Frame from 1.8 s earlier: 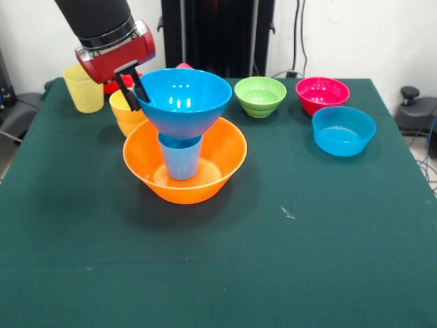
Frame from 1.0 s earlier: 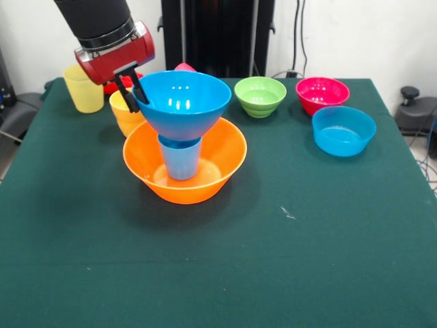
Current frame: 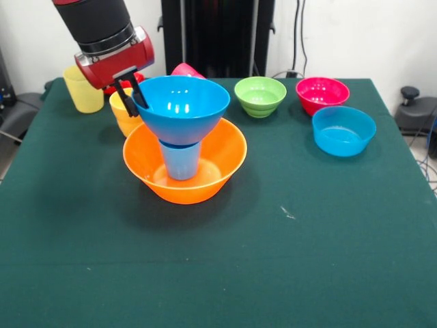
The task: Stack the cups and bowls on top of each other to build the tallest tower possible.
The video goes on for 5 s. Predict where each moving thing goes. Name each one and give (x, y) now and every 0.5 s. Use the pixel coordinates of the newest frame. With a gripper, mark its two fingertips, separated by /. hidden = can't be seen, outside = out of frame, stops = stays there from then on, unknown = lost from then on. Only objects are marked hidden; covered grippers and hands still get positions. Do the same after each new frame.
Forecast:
gripper: (144, 112)/(144, 112) (142, 113)/(142, 113) (140, 113)/(140, 113) (144, 116)/(144, 116) (143, 118)/(143, 118) (143, 118)/(143, 118) (143, 119)/(143, 119) (143, 119)/(143, 119) (146, 117)/(139, 121) (153, 114)/(130, 125) (153, 114)/(130, 125)

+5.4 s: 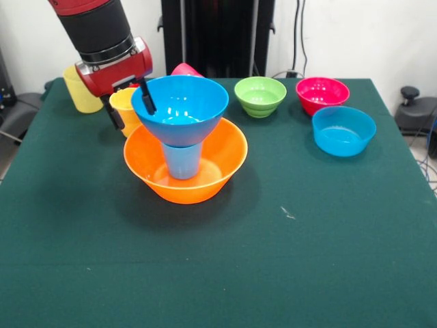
gripper: (152, 114)/(130, 125) (152, 114)/(129, 125) (146, 108)/(122, 119) (139, 102)/(114, 112) (138, 93)/(112, 103) (140, 72)/(113, 82) (160, 69)/(133, 79) (200, 77)/(175, 88) (238, 74)/(214, 87) (225, 21)/(197, 35) outside/(180, 1)

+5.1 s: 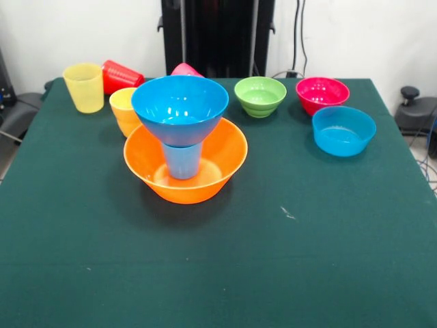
gripper: outside/(184, 4) (240, 8)/(210, 16) (242, 8)/(212, 16) (234, 2)/(203, 11) outside/(184, 8) (200, 21)/(167, 30) (195, 47)/(162, 57) (206, 54)/(174, 66) (195, 30)/(163, 42) (170, 12)/(138, 24) (170, 14)/(140, 26)

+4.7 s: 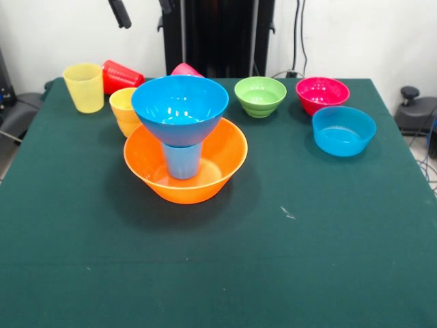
gripper: (168, 13)/(137, 24) (172, 15)/(144, 26) (166, 15)/(141, 25) (160, 9)/(136, 19) (153, 15)/(130, 25) (152, 26)/(130, 36) (152, 31)/(131, 42) (149, 29)/(128, 40) (143, 29)/(121, 39) (128, 36)/(106, 44) (117, 47)/(93, 54)

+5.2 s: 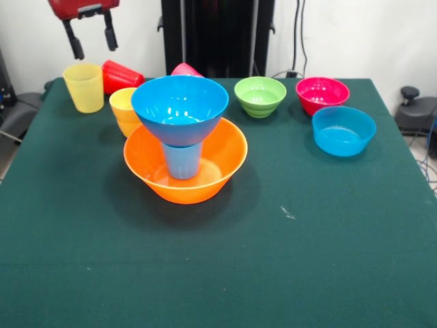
large blue bowl: (180, 109) (180, 109) (180, 109) (180, 109) (180, 109) (180, 108) (179, 105) (192, 101) (217, 111) stops
light blue cup: (182, 152) (182, 152) (182, 152) (182, 152) (182, 152) (183, 152) (186, 152) (188, 152) (191, 149) stops
gripper: (114, 51)/(90, 57) (122, 59)/(99, 67) (136, 70)/(114, 79) (135, 75)/(113, 84) (134, 78)/(111, 86) (138, 85)/(116, 94) (140, 91)/(118, 100) (143, 93)/(122, 102) (132, 82)/(109, 90) (115, 49)/(89, 56) (128, 34)/(101, 42)

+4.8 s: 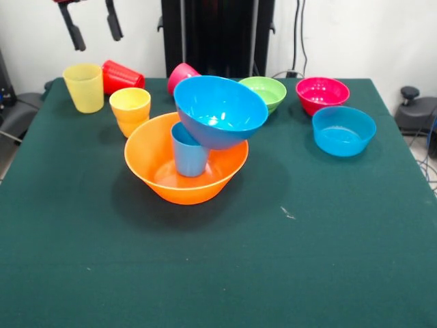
gripper: (119, 40)/(92, 48) (127, 20)/(99, 30) outside/(98, 3) outside/(151, 10) (197, 24)/(173, 37) (196, 39)/(172, 52) (201, 40)/(178, 55) (192, 34)/(169, 48) (169, 28)/(146, 42) (161, 36)/(138, 49) (156, 48)/(134, 60)

